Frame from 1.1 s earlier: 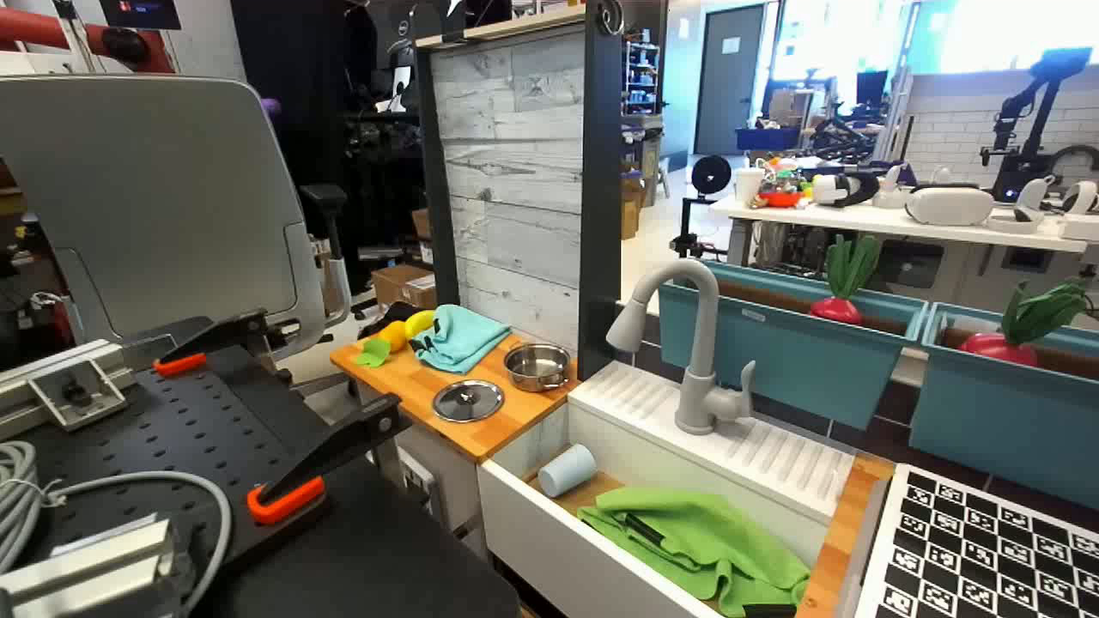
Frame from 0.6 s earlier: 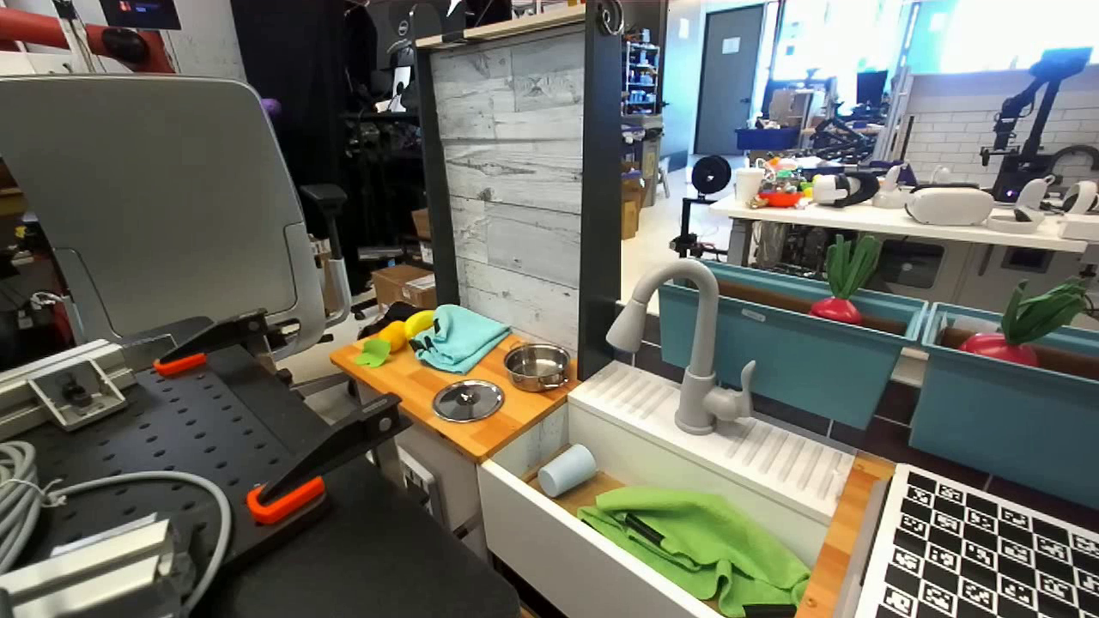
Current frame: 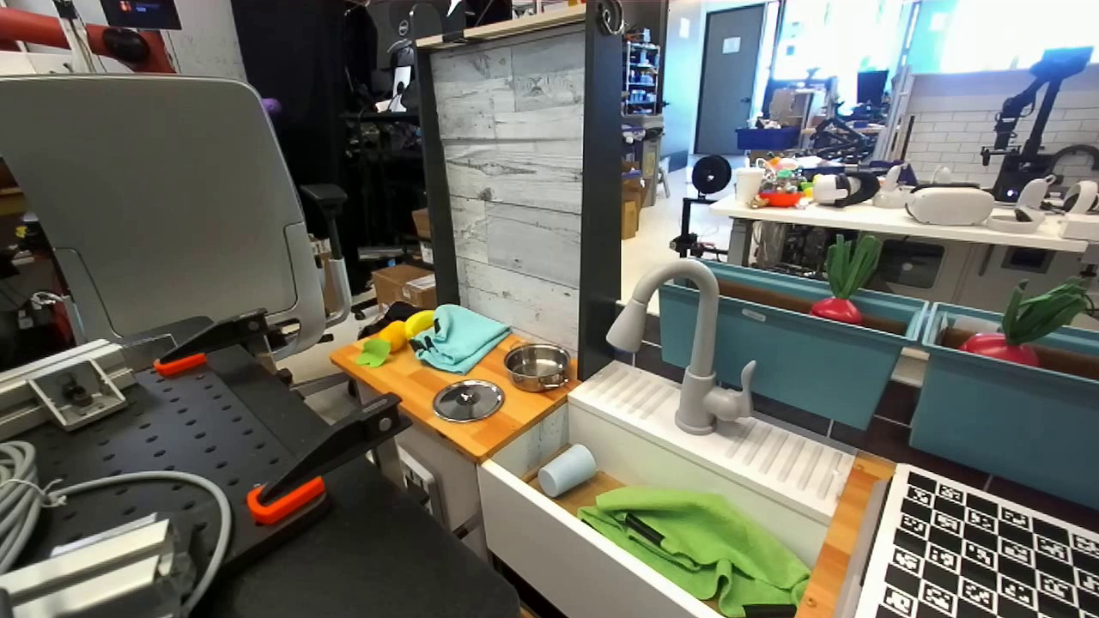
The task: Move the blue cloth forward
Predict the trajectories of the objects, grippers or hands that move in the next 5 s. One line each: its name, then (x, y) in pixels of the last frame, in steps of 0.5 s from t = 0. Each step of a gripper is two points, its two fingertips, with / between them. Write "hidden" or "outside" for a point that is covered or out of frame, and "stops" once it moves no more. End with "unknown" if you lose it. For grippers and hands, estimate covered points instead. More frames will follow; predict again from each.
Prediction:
blue cloth: (459, 338) (459, 338) (459, 338) (459, 338) (459, 338) (459, 338) (457, 340) (456, 342) (453, 345) (435, 359) (417, 373)
gripper: outside (282, 6)/(276, 8) (365, 152)/(354, 135) (424, 239)/(412, 216) (460, 292)/(451, 268) (464, 316)/(456, 293) (464, 342)/(457, 320) (463, 353)/(455, 332) (460, 359)/(448, 341) (451, 379)/(435, 361) (433, 393)/(413, 375)

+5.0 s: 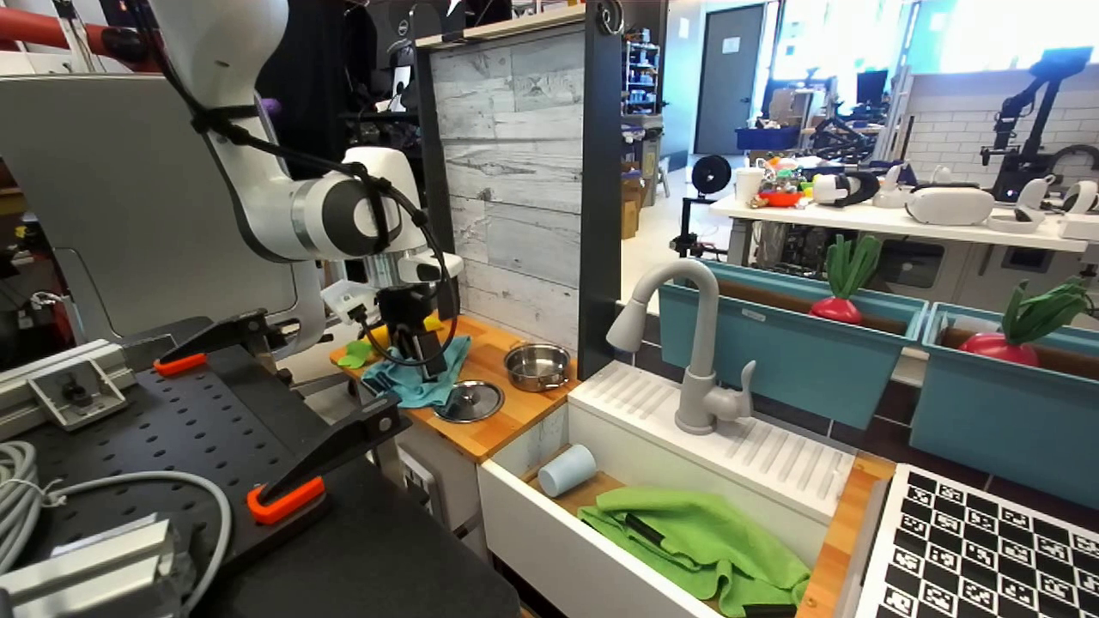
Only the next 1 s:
gripper: (433, 393)/(413, 375) (428, 385)/(407, 368) (431, 332)/(408, 317)

